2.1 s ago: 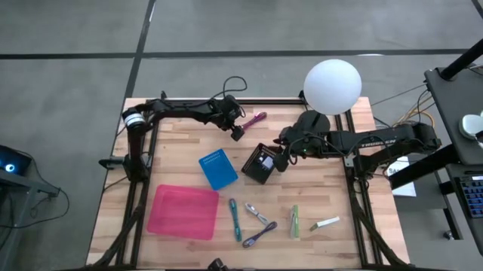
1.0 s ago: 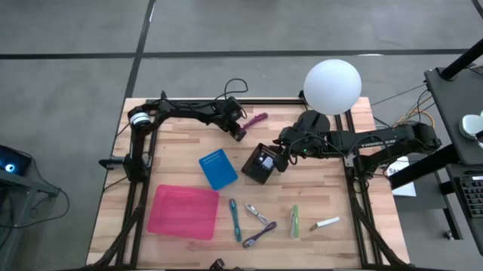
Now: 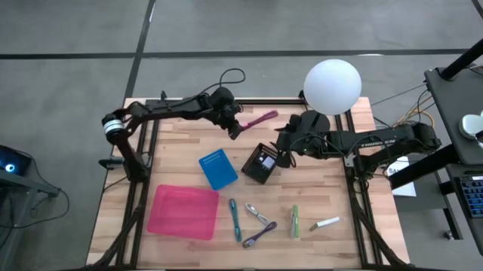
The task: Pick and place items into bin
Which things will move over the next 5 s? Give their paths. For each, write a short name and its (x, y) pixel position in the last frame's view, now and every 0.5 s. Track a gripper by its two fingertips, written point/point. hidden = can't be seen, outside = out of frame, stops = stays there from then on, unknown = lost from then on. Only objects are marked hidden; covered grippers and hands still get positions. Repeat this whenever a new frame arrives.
magenta coiled cable: (258, 120) (264, 135) (264, 140) (264, 140) (262, 144) (258, 150) (256, 153) (256, 152) stops
robot's left gripper: (242, 129)/(243, 129) (246, 142)/(246, 143) (246, 146)/(246, 147) (246, 146)/(246, 147) (246, 143)/(246, 146) (243, 138)/(241, 146) (245, 137)/(243, 146) (246, 140)/(242, 158) (248, 141)/(245, 158) (248, 140)/(246, 157) (248, 145)/(247, 152)
robot's right gripper: (270, 142)/(274, 131) (272, 140)/(274, 129) (273, 140)/(274, 129) (272, 139)/(273, 136) (271, 144)/(271, 144) (267, 158)/(267, 158) (264, 157)/(264, 157) stops

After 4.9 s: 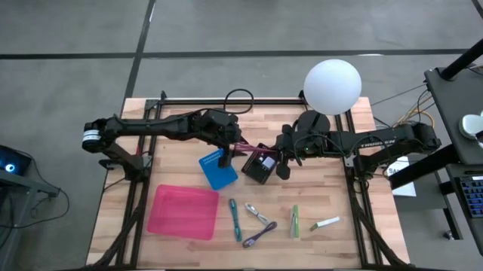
magenta coiled cable: (255, 149) (254, 148) (231, 155) (202, 163) (186, 178) (182, 193) (181, 202) (181, 205) stops
robot's left gripper: (248, 144)/(247, 153) (247, 148)/(247, 149) (229, 153)/(229, 154) (187, 167)/(188, 168) (176, 188)/(176, 188) (177, 198)/(178, 198) (177, 197)/(182, 202) (178, 202)/(183, 206) (230, 194)/(229, 200) (239, 175)/(239, 183) (240, 167)/(239, 176)
robot's right gripper: (264, 153)/(264, 153) (264, 154)/(264, 153) (274, 162)/(275, 156) (276, 162)/(277, 156) (276, 162)/(277, 157) (276, 162)/(277, 157) (276, 162)/(277, 157) (277, 162)/(278, 158) (278, 163)/(279, 159) (268, 176)/(268, 171) (268, 193)/(267, 180)

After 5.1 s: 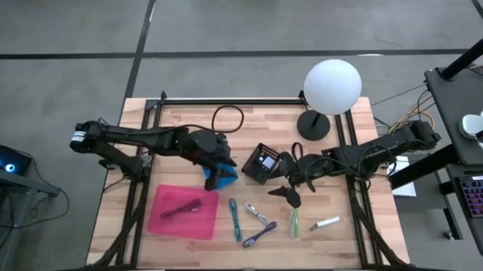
white coiled cable: (257, 214) (257, 214) (257, 214) (257, 214) (257, 214) (257, 213) (257, 212) (255, 206) (251, 196) (240, 180) (235, 167)
robot's left gripper: (237, 166)/(236, 174) (222, 169)/(220, 177) (220, 169)/(218, 177) (220, 169)/(218, 177) (220, 169)/(218, 177) (220, 169)/(218, 177) (220, 169)/(218, 177) (220, 169)/(218, 177) (218, 167)/(216, 175) (222, 164)/(220, 172) (232, 168)/(229, 177)
robot's right gripper: (268, 193)/(267, 180) (262, 211)/(263, 198) (253, 221)/(257, 211) (254, 228)/(257, 217) (253, 226)/(256, 216) (258, 219)/(261, 208) (261, 217)/(264, 207) (265, 216)/(265, 215) (258, 208)/(259, 208) (244, 182)/(245, 182) (237, 173)/(237, 173)

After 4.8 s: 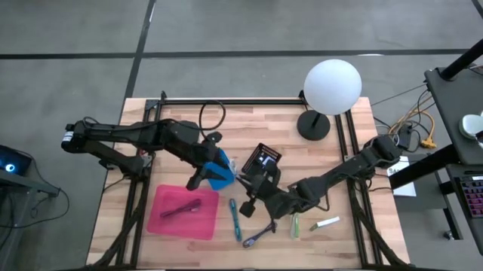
white coiled cable: (235, 170) (235, 163) (238, 162) (237, 164) (236, 167) (237, 164) (234, 167) (211, 176) (177, 195) (177, 200) (176, 201)
robot's left gripper: (230, 169)/(227, 178) (234, 158)/(232, 167) (237, 154)/(236, 163) (237, 157)/(236, 165) (241, 161)/(237, 169) (243, 164)/(240, 169) (240, 169)/(239, 170) (211, 177)/(211, 178) (180, 193)/(180, 194) (171, 193)/(173, 198) (217, 189)/(220, 195)
robot's right gripper: (238, 176)/(238, 176) (238, 172)/(238, 172) (238, 172)/(238, 172) (238, 173)/(239, 173) (239, 172)/(239, 172) (240, 171)/(240, 171) (240, 174)/(240, 172) (250, 188)/(252, 181) (253, 181)/(254, 176) (261, 169)/(261, 166) (261, 166)/(261, 162)

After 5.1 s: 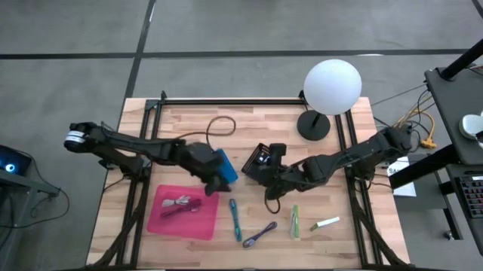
purple coiled cable: (260, 234) (260, 234) (260, 234) (260, 234) (259, 234) (259, 234) (252, 221) (241, 200) (229, 179) (225, 170) (224, 170)
robot's left gripper: (229, 184)/(231, 190) (231, 172)/(231, 179) (223, 171)/(222, 180) (221, 171)/(220, 180) (219, 173)/(218, 182) (219, 173)/(218, 182) (221, 173)/(219, 182) (226, 169)/(223, 179) (228, 165)/(225, 176) stops
robot's right gripper: (260, 167)/(260, 163) (252, 185)/(251, 180) (261, 217)/(258, 207) (263, 235)/(259, 223) (268, 235)/(264, 225) (271, 230)/(268, 223) (267, 223)/(267, 223) (243, 190)/(243, 190) (230, 186)/(230, 186) (229, 180)/(229, 180) (229, 179)/(229, 178)

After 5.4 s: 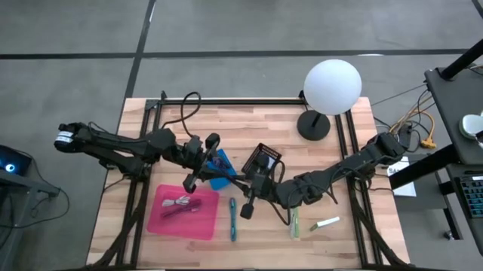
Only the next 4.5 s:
purple coiled cable: (223, 170) (214, 175) (207, 184) (201, 197) (196, 209) (196, 213) stops
robot's left gripper: (232, 167)/(229, 173) (228, 175)/(228, 176) (197, 186)/(197, 187) (192, 198)/(192, 199) (194, 206)/(194, 206) (193, 205)/(192, 210) (212, 206)/(209, 213) (231, 199)/(226, 208) (235, 206)/(229, 213) (237, 213)/(230, 218)
robot's right gripper: (228, 177)/(228, 177) (230, 182)/(230, 181) (236, 190)/(238, 184) (235, 186)/(238, 180) (236, 185)/(238, 180) (235, 186)/(238, 179) (235, 186)/(238, 179) (253, 174)/(255, 169) (259, 165)/(262, 162) (259, 165)/(261, 162)

